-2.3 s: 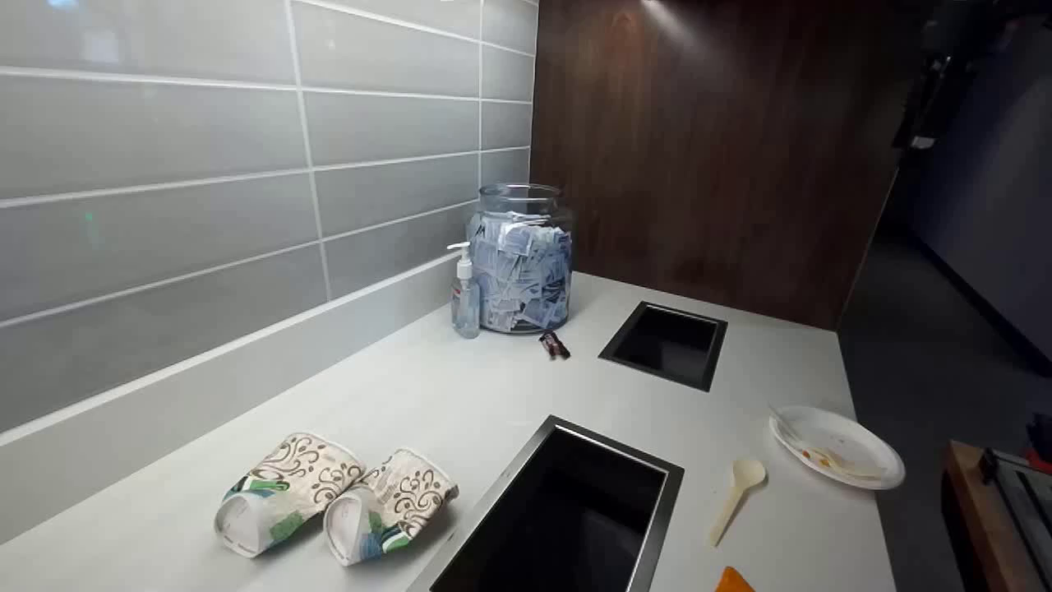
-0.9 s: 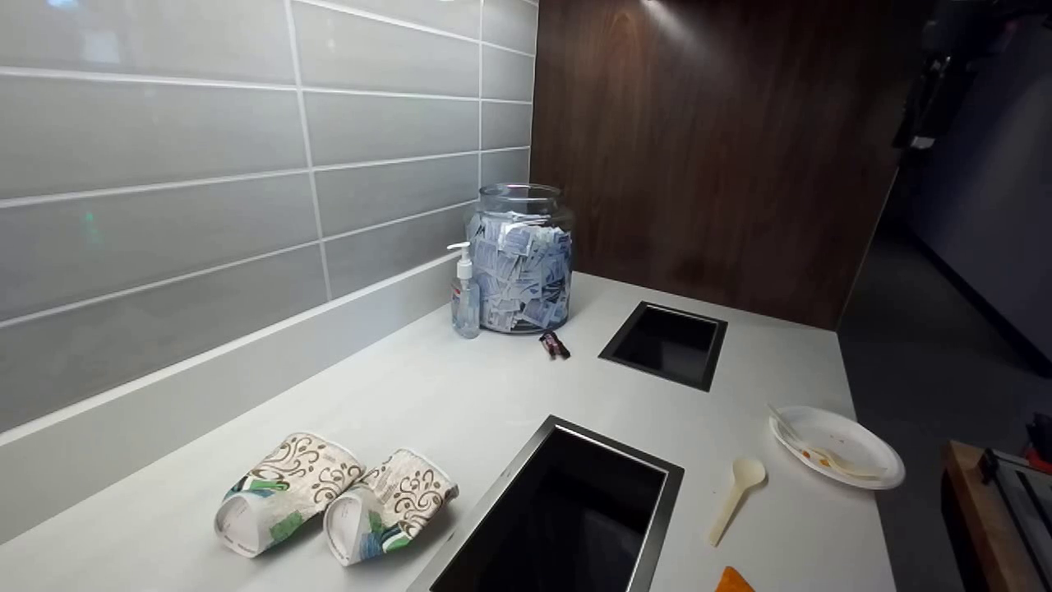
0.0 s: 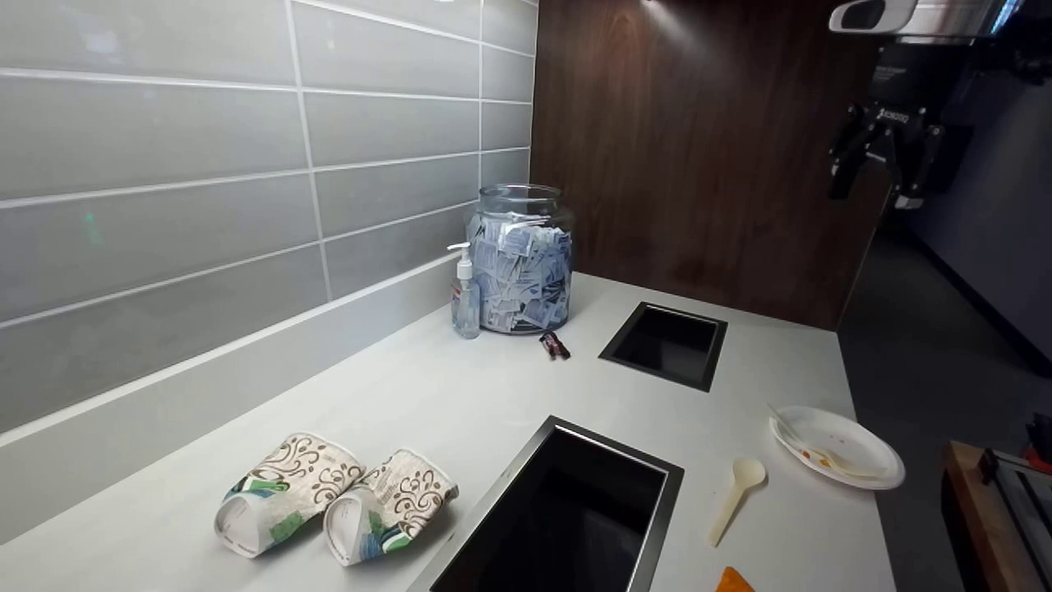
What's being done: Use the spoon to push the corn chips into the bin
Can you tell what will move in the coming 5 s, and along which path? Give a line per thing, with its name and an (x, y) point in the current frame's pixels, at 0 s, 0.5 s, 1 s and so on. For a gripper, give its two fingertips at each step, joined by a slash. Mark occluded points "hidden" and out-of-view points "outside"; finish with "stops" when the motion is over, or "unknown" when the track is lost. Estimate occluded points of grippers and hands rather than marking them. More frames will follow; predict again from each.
gripper: (835, 200)/(883, 228) (820, 280)/(906, 310) (817, 284)/(905, 314) (815, 317)/(913, 345) (751, 361)/(848, 396) (729, 439)/(831, 476) (742, 481)/(848, 513) (720, 466)/(819, 500) (719, 461)/(811, 493) (723, 481)/(814, 513) (723, 499)/(816, 532)

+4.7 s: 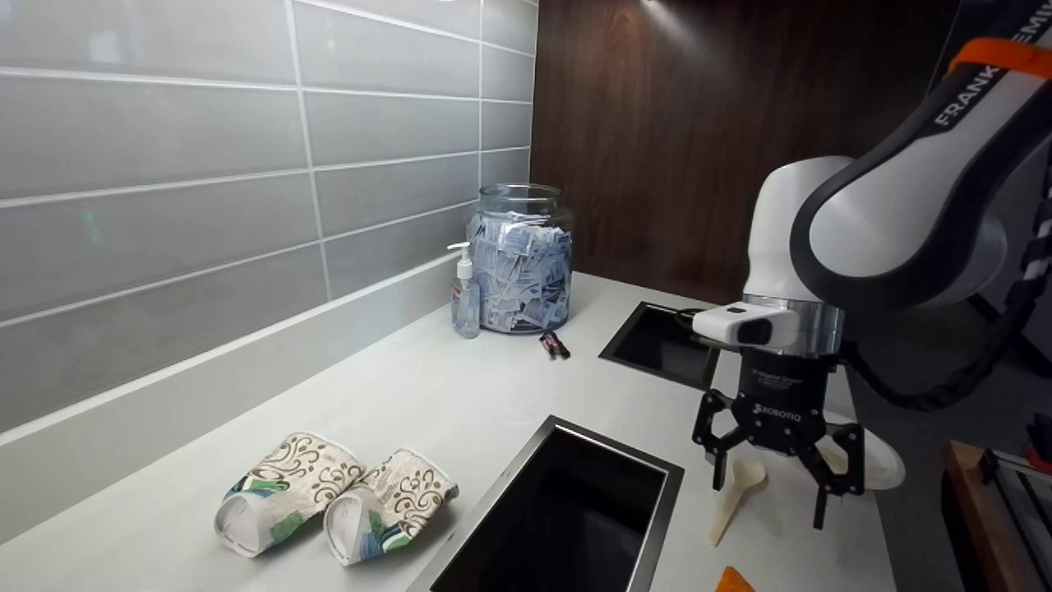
cream plastic spoon: (738, 497) (738, 497) (738, 497) (738, 497) (737, 495) (737, 497) (754, 518) (801, 541) (869, 554) (855, 567) (843, 576)
gripper: (722, 490)/(814, 523) (713, 488)/(801, 522) (703, 479)/(784, 516) (702, 480)/(778, 516) (710, 491)/(768, 519) (729, 506)/(741, 512) (741, 525)/(754, 530) (804, 576)/(821, 578) outside outside outside

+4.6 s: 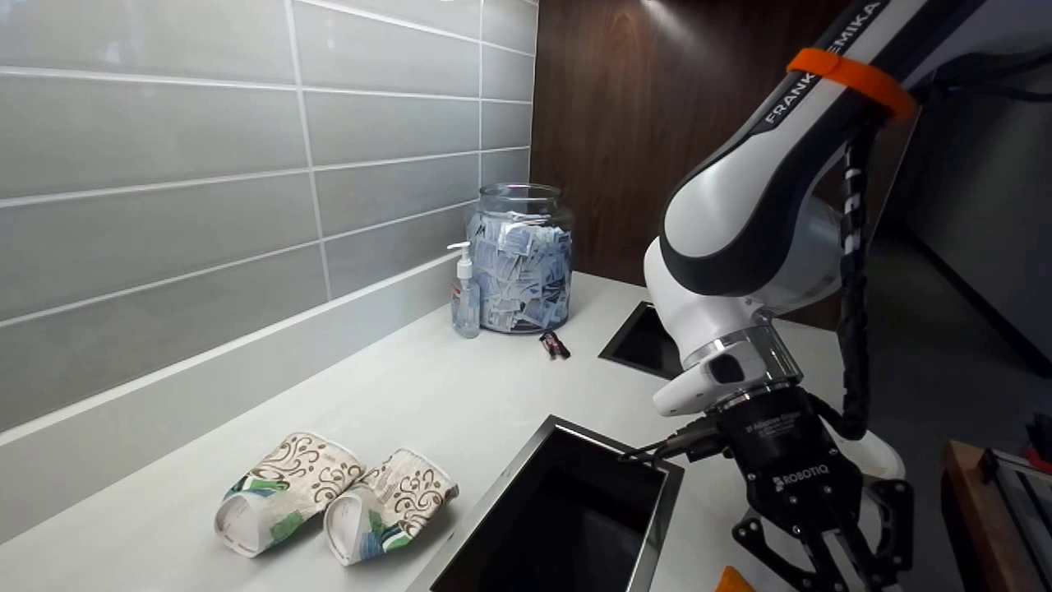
cream plastic spoon: (850, 569) (841, 577) (833, 586) hidden hidden (754, 589) hidden hidden hidden hidden hidden

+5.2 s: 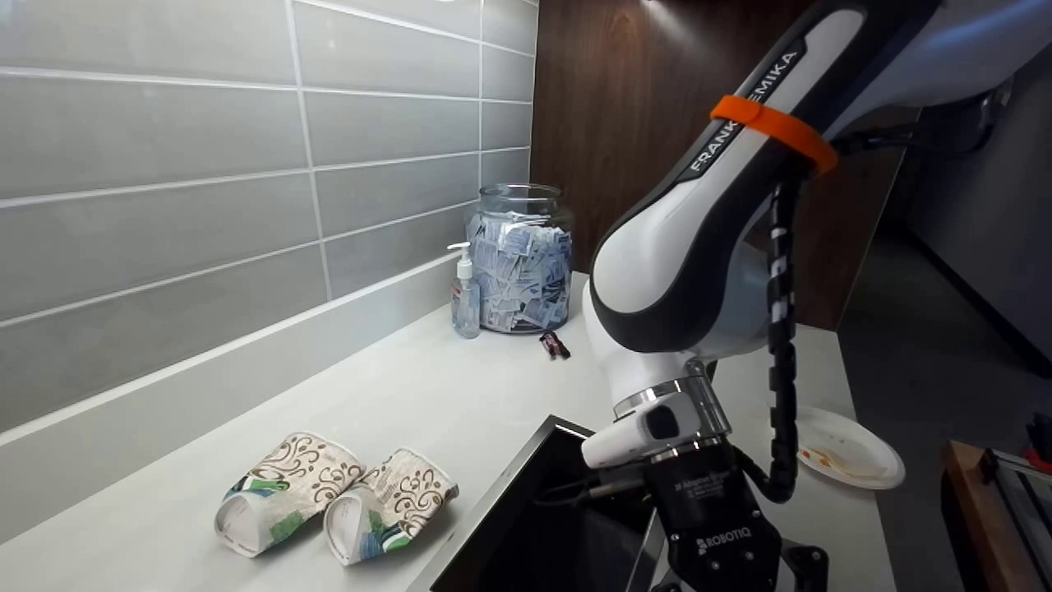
cream plastic spoon: hidden (715, 588) (692, 581) (681, 575) (670, 569) (672, 565) (725, 571) (767, 578) (774, 580) (780, 583) (786, 584)

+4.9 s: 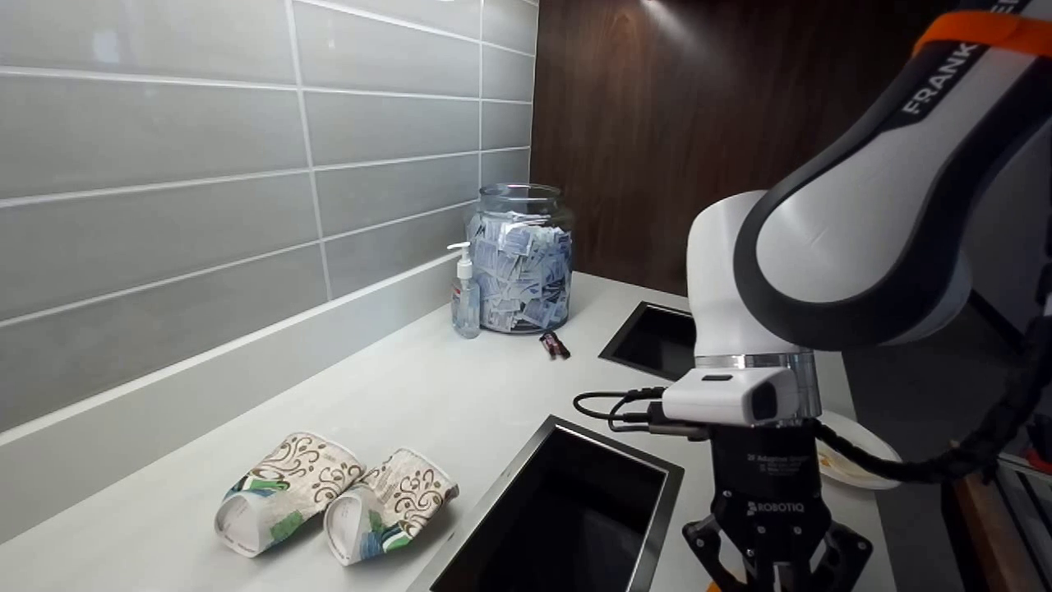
cream plastic spoon: (781, 584) (802, 586) (823, 587) (830, 589) (809, 590) (783, 587) (754, 582) (760, 581) (783, 583) (772, 585) (745, 582)
orange corn chip: (725, 587) (725, 587) (725, 587) (725, 587) hidden hidden (702, 576) (697, 579) (695, 581) (695, 581) (682, 574)

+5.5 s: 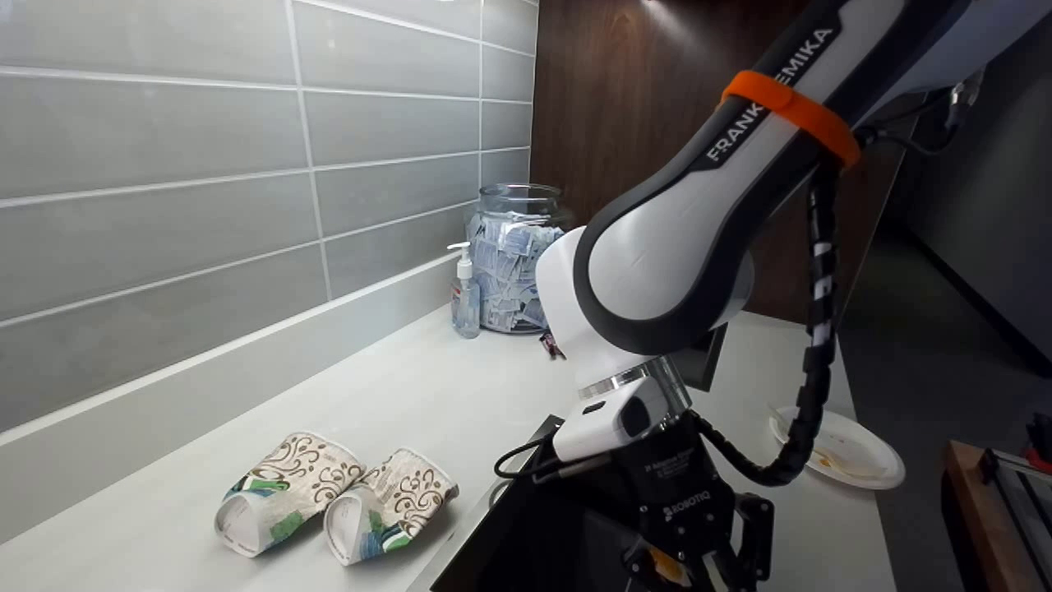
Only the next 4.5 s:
cream plastic spoon: (717, 577) (684, 571) (666, 566) (664, 559) (670, 551) (681, 545) (642, 495) (611, 431) (622, 387) (654, 380)
gripper: outside outside outside outside/(683, 590) (663, 587)/(678, 585) (678, 567)/(693, 568) (636, 512)/(650, 515) (596, 438)/(607, 444) (606, 379)/(612, 386) (642, 381)/(645, 387)

